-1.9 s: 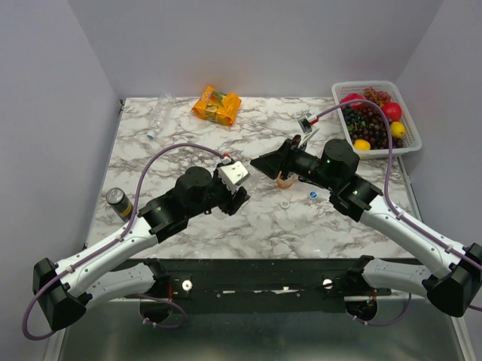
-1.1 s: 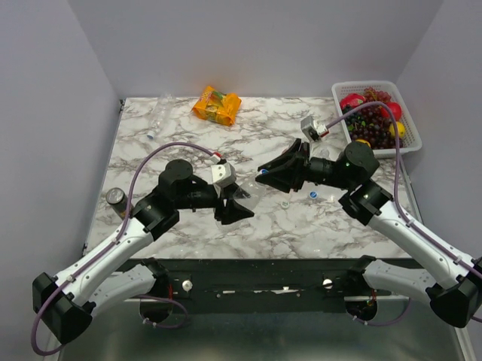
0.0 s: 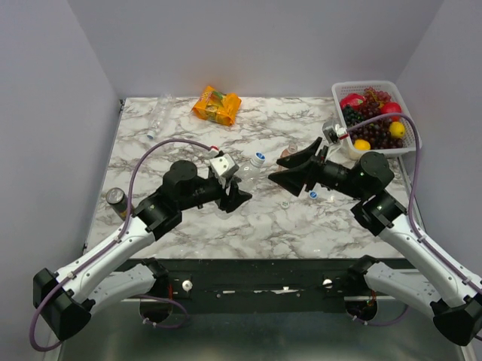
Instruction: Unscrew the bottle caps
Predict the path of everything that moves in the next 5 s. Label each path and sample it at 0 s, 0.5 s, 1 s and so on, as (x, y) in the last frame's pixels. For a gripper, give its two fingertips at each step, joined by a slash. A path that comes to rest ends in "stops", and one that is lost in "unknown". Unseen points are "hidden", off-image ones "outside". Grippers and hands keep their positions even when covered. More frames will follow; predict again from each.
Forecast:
clear plastic bottle: (239, 188) (234, 187) (237, 189) (237, 188) (237, 187) (235, 187) (237, 188) (238, 189) (240, 197) stops
blue and white bottle cap: (259, 158) (255, 157) (258, 159) hidden hidden (255, 157) hidden hidden hidden hidden (265, 167)
robot's left gripper: (243, 181)/(252, 195) (237, 180)/(248, 193) (238, 184)/(249, 197) (238, 184)/(249, 197) (236, 182)/(248, 195) (235, 180)/(247, 193) (237, 182)/(249, 195) (240, 183)/(251, 195) (246, 189)/(255, 204) (258, 204)/(260, 220) (244, 184)/(252, 198)
robot's right gripper: (269, 174)/(276, 161) (259, 163)/(268, 157) (253, 161)/(262, 156) (252, 158)/(263, 153) (252, 159)/(263, 155) (247, 163)/(257, 159) (246, 163)/(256, 160) (248, 162)/(255, 159) (251, 167)/(254, 163) (261, 193)/(260, 178) (266, 175)/(275, 163)

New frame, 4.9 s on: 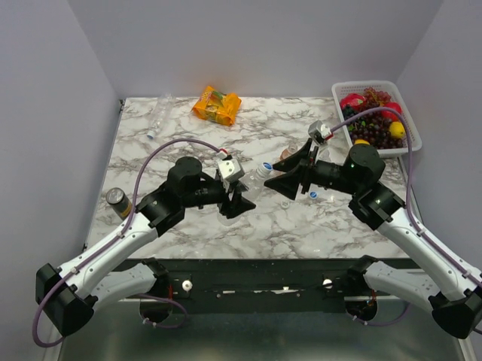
clear plastic bottle: (243, 196) (239, 191) (236, 188) (237, 189) (237, 190) (241, 199) (246, 213) (247, 212) (244, 204) (236, 190) (236, 191)
blue and white bottle cap: (266, 168) (260, 162) (256, 158) hidden hidden hidden (263, 184) (264, 183) (260, 174) (253, 158) (254, 159)
robot's left gripper: (249, 189)/(256, 204) (235, 181)/(246, 194) (235, 182)/(246, 195) (236, 183)/(247, 196) (238, 183)/(249, 196) (241, 187)/(250, 201) (256, 210)/(257, 226) (258, 210)/(257, 227) (257, 200)/(258, 217) (238, 183)/(248, 195) (238, 185)/(249, 197)
robot's right gripper: (265, 181)/(272, 166) (261, 166)/(270, 161) (253, 162)/(262, 158) (250, 162)/(259, 158) (250, 161)/(257, 159) (250, 164)/(253, 161) (259, 190)/(257, 182) (261, 191)/(260, 181) (267, 188)/(270, 168) (259, 169)/(268, 160) (250, 160)/(261, 155)

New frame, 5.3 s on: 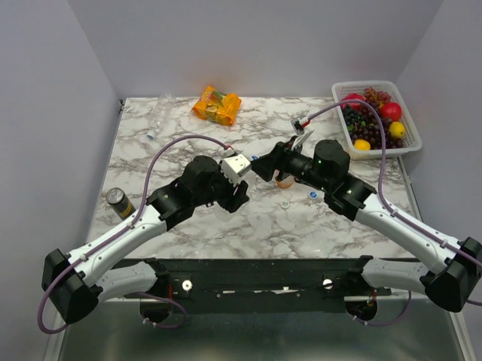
clear plastic bottle: (236, 192) (237, 193) (239, 197) (248, 214) (252, 217) (254, 217) (254, 213) (243, 194) (240, 191) stops
blue and white bottle cap: (255, 159) hidden hidden (262, 181) (267, 184) (270, 184) (270, 181) (257, 161) (254, 159) stops
robot's left gripper: (239, 186)/(249, 198) (240, 187)/(250, 199) (243, 190)/(252, 204) (258, 212)/(259, 227) (265, 219)/(263, 233) (267, 219)/(264, 234) (263, 209)/(264, 224) (246, 189)/(255, 202) (242, 187)/(252, 199) stops
robot's right gripper: (248, 163)/(259, 158) (248, 162)/(254, 159) (248, 165)/(252, 161) (258, 187)/(257, 179) (266, 189)/(264, 181) (268, 189)/(265, 181) (268, 184)/(268, 166) (267, 165)/(273, 156) (255, 163)/(261, 157) (252, 164)/(259, 159) (247, 164)/(254, 160)

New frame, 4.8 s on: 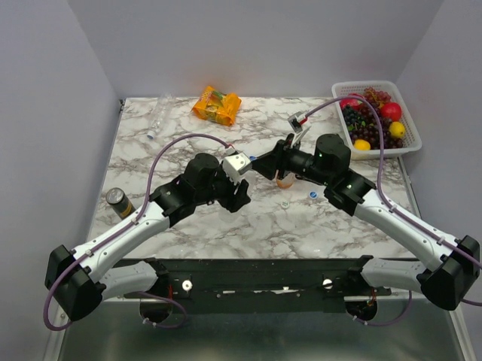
clear plastic bottle: (240, 191) (240, 192) (240, 193) (247, 199) (252, 201) (239, 190) (208, 165) stops
blue and white bottle cap: (253, 159) hidden hidden hidden (271, 166) (279, 163) hidden hidden hidden hidden hidden
robot's left gripper: (241, 187)/(251, 199) (241, 188)/(251, 201) (242, 189)/(252, 202) (252, 196)/(258, 209) (262, 203)/(264, 216) (251, 192)/(257, 204) (208, 159)/(223, 168) stops
robot's right gripper: (249, 164)/(256, 159) (245, 163)/(252, 159) (244, 162)/(249, 159) (253, 168)/(254, 163) (265, 172)/(266, 166) (278, 165)/(280, 158) (255, 187)/(260, 182) (256, 196)/(263, 193) (255, 198)/(262, 196) (254, 199)/(261, 197) (247, 197)/(262, 193)

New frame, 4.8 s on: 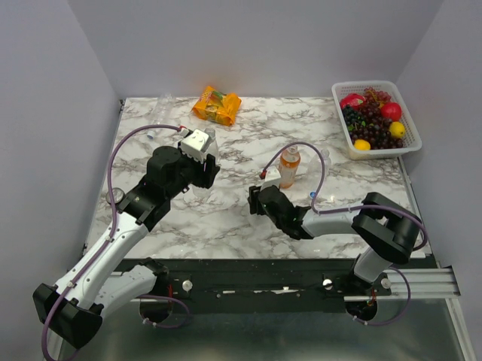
clear plastic bottle: (206, 162) (211, 165) (224, 176) (237, 193) (237, 194) (238, 194) (239, 193) (249, 179) (253, 171) (253, 168) (253, 166)
robot's left gripper: (204, 158)/(220, 166) (210, 160)/(224, 170) (227, 170)/(238, 182) (243, 189)/(251, 204) (242, 190)/(250, 205) (243, 189)/(251, 204) (242, 186)/(253, 207) (218, 163)/(237, 185) (202, 155)/(226, 172) stops
robot's right gripper: (248, 198)/(262, 194) (243, 195)/(256, 187) (251, 174)/(263, 163) (247, 178)/(256, 165) (252, 173)/(263, 161) (250, 174)/(260, 163) (253, 170)/(253, 170) (258, 152)/(258, 151) (257, 149)/(258, 149) (255, 148)/(256, 148) (253, 149)/(259, 146)

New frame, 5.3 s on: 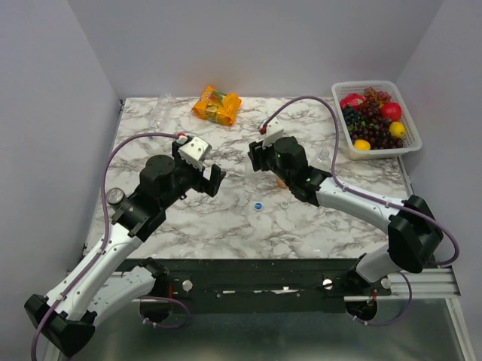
clear plastic bottle with pale cap: (159, 116) (159, 116) (159, 116) (159, 116) (159, 116) (159, 116) (162, 101) (165, 82) (169, 91) (192, 112) (203, 119)
robot's left gripper: (202, 156)/(225, 171) (202, 156)/(226, 171) (168, 144)/(193, 149) (150, 113)/(174, 115) (144, 114)/(166, 117) (145, 121)/(163, 124) (149, 127)/(163, 130) (153, 93)/(170, 95) (170, 104)/(183, 102) (203, 128)/(207, 125) (218, 135)/(221, 132)
robot's right gripper: (249, 153)/(263, 145) (247, 150)/(264, 141) (252, 140)/(270, 129) (267, 148)/(284, 135) (270, 154)/(287, 140) (261, 158)/(275, 145) (261, 158)/(276, 146) (266, 163)/(279, 151) (245, 171)/(258, 160) (227, 168)/(240, 155) (219, 166)/(232, 153)

